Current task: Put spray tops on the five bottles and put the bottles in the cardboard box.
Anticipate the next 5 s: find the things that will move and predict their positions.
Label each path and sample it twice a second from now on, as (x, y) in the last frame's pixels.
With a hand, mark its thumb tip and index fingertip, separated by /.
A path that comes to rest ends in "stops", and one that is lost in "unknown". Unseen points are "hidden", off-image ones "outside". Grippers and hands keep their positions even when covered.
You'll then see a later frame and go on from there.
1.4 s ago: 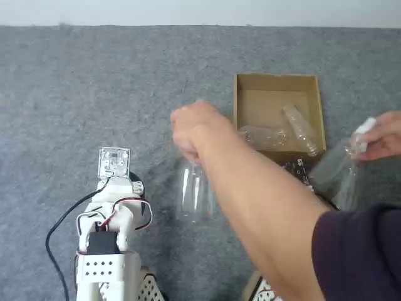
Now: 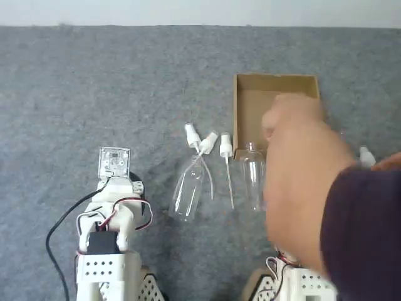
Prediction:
open cardboard box: (279, 117) (279, 117) (279, 105) stops
clear plastic bottle: (187, 191) (187, 191) (187, 191) (187, 191) (187, 191) (187, 191) (187, 191) (187, 191) (187, 192) (192, 202) (215, 223)
clear plastic bottle: (254, 178) (247, 178) (248, 164) (234, 167) stops
white spray top with tube: (197, 159) (197, 159) (197, 159) (197, 159) (197, 159) (197, 159) (197, 159) (197, 159) (198, 159) (204, 159) (207, 160)
hand on the left: (307, 133)/(293, 124) (321, 114)/(311, 100) (296, 127)/(279, 120) outside outside outside outside (95, 278)/(78, 255) (204, 216)/(190, 196) (211, 232)/(201, 217) (240, 243)/(243, 218)
hand on the right: (371, 169)/(378, 164) (330, 107)/(326, 88) (314, 90)/(313, 62) outside outside outside outside outside outside outside outside

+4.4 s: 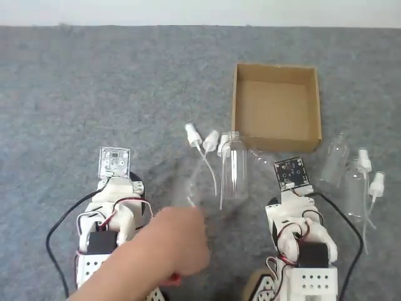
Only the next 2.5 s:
clear plastic bottle: (185, 196) (219, 230) (197, 199) (188, 201) stops
hand on the left: (202, 229)/(189, 216) (249, 246)/(248, 221) (207, 230)/(224, 205) outside outside outside

